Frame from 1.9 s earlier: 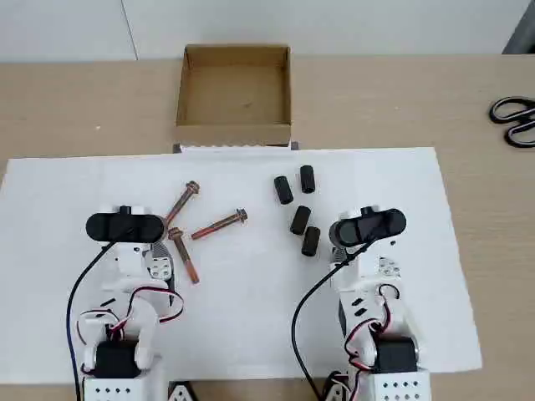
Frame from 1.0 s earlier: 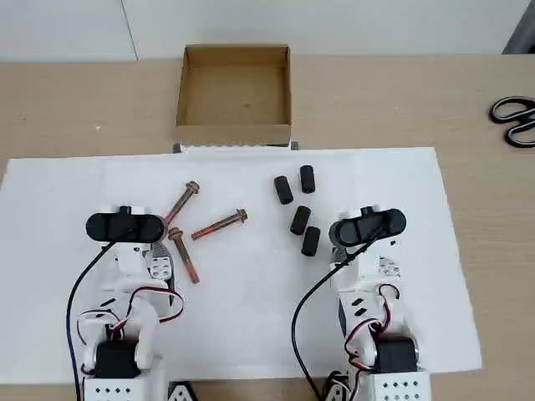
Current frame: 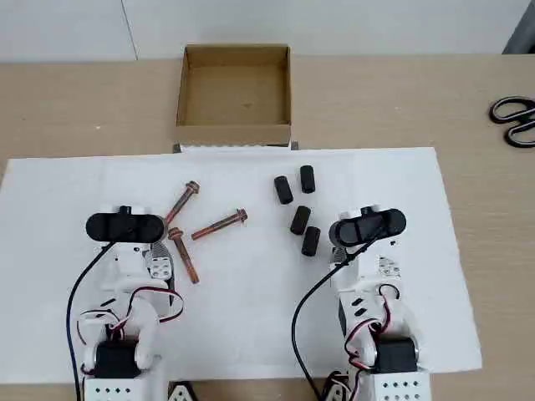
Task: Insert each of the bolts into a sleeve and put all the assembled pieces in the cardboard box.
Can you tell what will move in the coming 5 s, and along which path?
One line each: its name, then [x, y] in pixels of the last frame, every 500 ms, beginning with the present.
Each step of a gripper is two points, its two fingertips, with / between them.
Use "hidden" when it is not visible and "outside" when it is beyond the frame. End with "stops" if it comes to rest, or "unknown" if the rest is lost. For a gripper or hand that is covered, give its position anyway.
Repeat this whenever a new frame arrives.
left gripper: [147, 236]/[155, 236] [137, 227]/[146, 227] [124, 213]/[133, 212] [108, 186]/[118, 185] [104, 178]/[115, 176] [124, 202]/[134, 203] [139, 221]/[148, 224] [145, 227]/[155, 230] [146, 228]/[155, 231] [149, 230]/[158, 233] [151, 233]/[160, 235]
right gripper: [339, 240]/[347, 238] [339, 240]/[347, 238] [339, 240]/[347, 238] [341, 240]/[349, 238] [368, 235]/[377, 235] [376, 235]/[386, 235] [354, 231]/[364, 231] [335, 193]/[345, 190] [310, 175]/[328, 173] [304, 177]/[325, 174] [298, 178]/[322, 174]

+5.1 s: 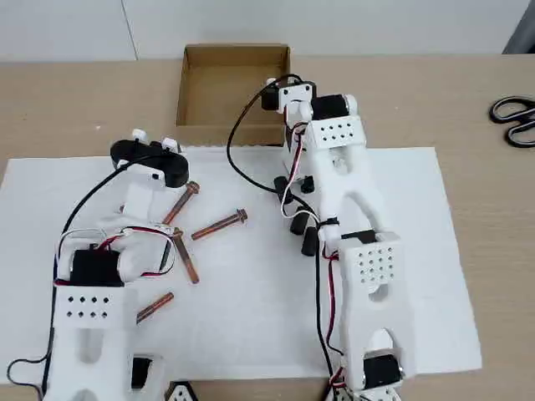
left gripper: [151, 233]/[160, 236] [151, 233]/[160, 236] [152, 234]/[161, 236] [162, 227]/[172, 231] [185, 206]/[197, 214] [205, 204]/[222, 216] [212, 206]/[234, 222] [208, 188]/[232, 205] [215, 196]/[238, 217] [217, 213]/[237, 235] [222, 221]/[237, 241]
right gripper: [297, 178]/[322, 175] [297, 179]/[318, 176] [298, 180]/[315, 177] [316, 184]/[331, 183] [356, 195]/[371, 195] [371, 209]/[386, 210] [372, 216]/[387, 217] stops

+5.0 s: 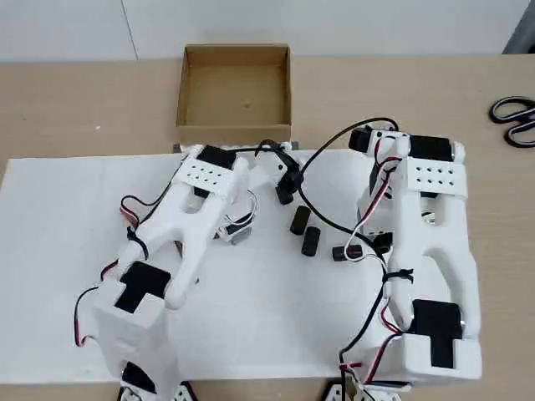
rusty bolt: [222, 232] [223, 237] hidden [219, 194] [218, 195] [219, 198] [238, 208] [241, 210] [242, 216] [252, 232] [257, 240]
left gripper: [222, 221]/[237, 241] [229, 230]/[235, 237] [221, 205]/[230, 210] [214, 191]/[226, 191] [207, 185]/[223, 180] [204, 187]/[222, 181] [226, 199]/[244, 193] [229, 203]/[247, 197] [231, 209]/[249, 203] [239, 221]/[260, 217] [242, 227]/[265, 230]
right gripper: [372, 216]/[387, 217] [372, 216]/[387, 217] [366, 222]/[382, 221] [354, 235]/[371, 233] [311, 249]/[327, 242] [279, 253]/[293, 243] [266, 254]/[280, 244] [263, 254]/[276, 243] [261, 254]/[274, 244] [258, 258]/[272, 247] [258, 260]/[271, 249]

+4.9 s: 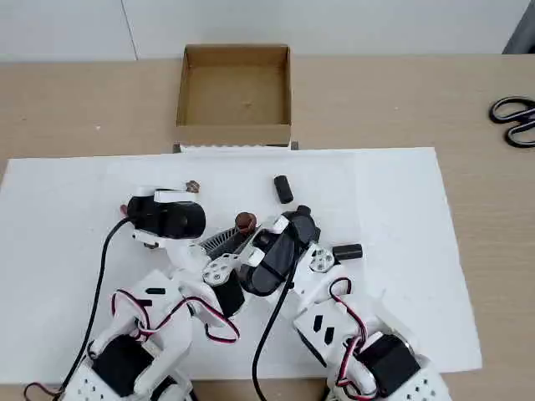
rusty bolt: [256, 240] [261, 242] [265, 244] [289, 234] [302, 187] [286, 140] [263, 96] [262, 90] [265, 95] hidden [268, 94]
left gripper: [242, 227]/[264, 225] [240, 226]/[268, 252] [233, 223]/[266, 267] [181, 199]/[194, 209] [165, 214]/[173, 214] [168, 226]/[176, 227] [172, 235]/[180, 236] [173, 236]/[181, 238] [173, 236]/[181, 238] [169, 233]/[177, 235] [167, 232]/[176, 234]
right gripper: [257, 260]/[270, 249] [261, 261]/[275, 250] [265, 261]/[278, 251] [286, 250]/[301, 241] [298, 203]/[313, 195] [282, 156]/[297, 149] [261, 112]/[275, 106] [258, 106]/[277, 100] [261, 114]/[285, 107] [264, 140]/[287, 134] [269, 169]/[293, 163]

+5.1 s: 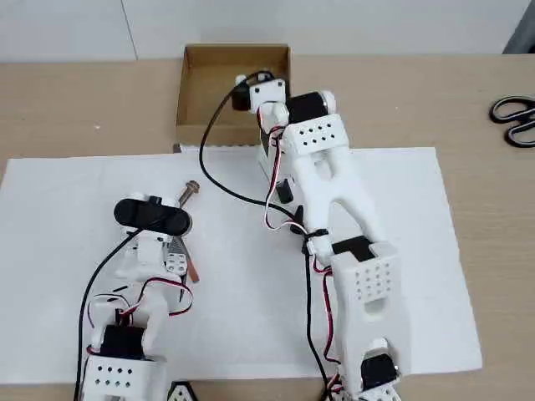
black sleeve: [283, 190] [283, 190] [282, 190] [290, 183] [301, 173] hidden hidden hidden hidden hidden hidden
left gripper: [167, 232]/[176, 234] [167, 232]/[176, 234] [167, 232]/[176, 234] [171, 230]/[180, 232] [177, 227]/[186, 229] [178, 215]/[190, 219] [177, 198]/[193, 205] [175, 181]/[196, 190] [174, 179]/[196, 190] [174, 187]/[194, 200] [178, 194]/[191, 203]
right gripper: [270, 175]/[294, 169] [272, 186]/[296, 180] [274, 191]/[291, 186] [283, 183]/[298, 179] [293, 173]/[308, 169] [306, 173]/[321, 169] [319, 180]/[334, 177] [332, 187]/[347, 186] [337, 191]/[353, 190] stops

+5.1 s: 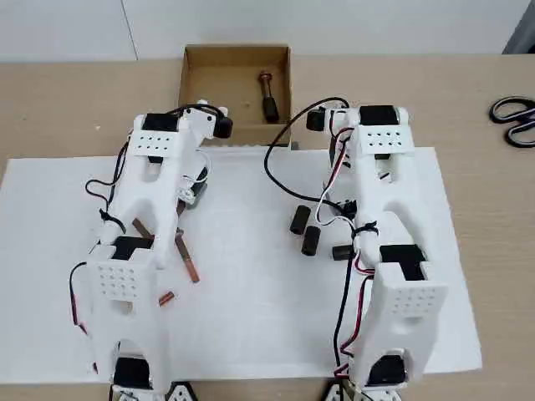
rusty bolt: [181, 205] [181, 178] [180, 173] [177, 196] [175, 218] [198, 225] [221, 232] [228, 231] stops
left gripper: [180, 195]/[190, 201] [179, 167]/[190, 173] [176, 161]/[189, 165] [170, 184]/[185, 184] [165, 206]/[182, 203] [187, 215]/[205, 211] [210, 225]/[227, 220] [215, 223]/[232, 217] stops
right gripper: [337, 194]/[352, 193] [335, 183]/[350, 181] [331, 194]/[347, 191] [326, 223]/[342, 218] [322, 252]/[338, 246] [291, 261]/[305, 252] [260, 269]/[273, 258] [249, 274]/[262, 262] [249, 274]/[262, 262] [248, 272]/[262, 260] [249, 265]/[262, 253]

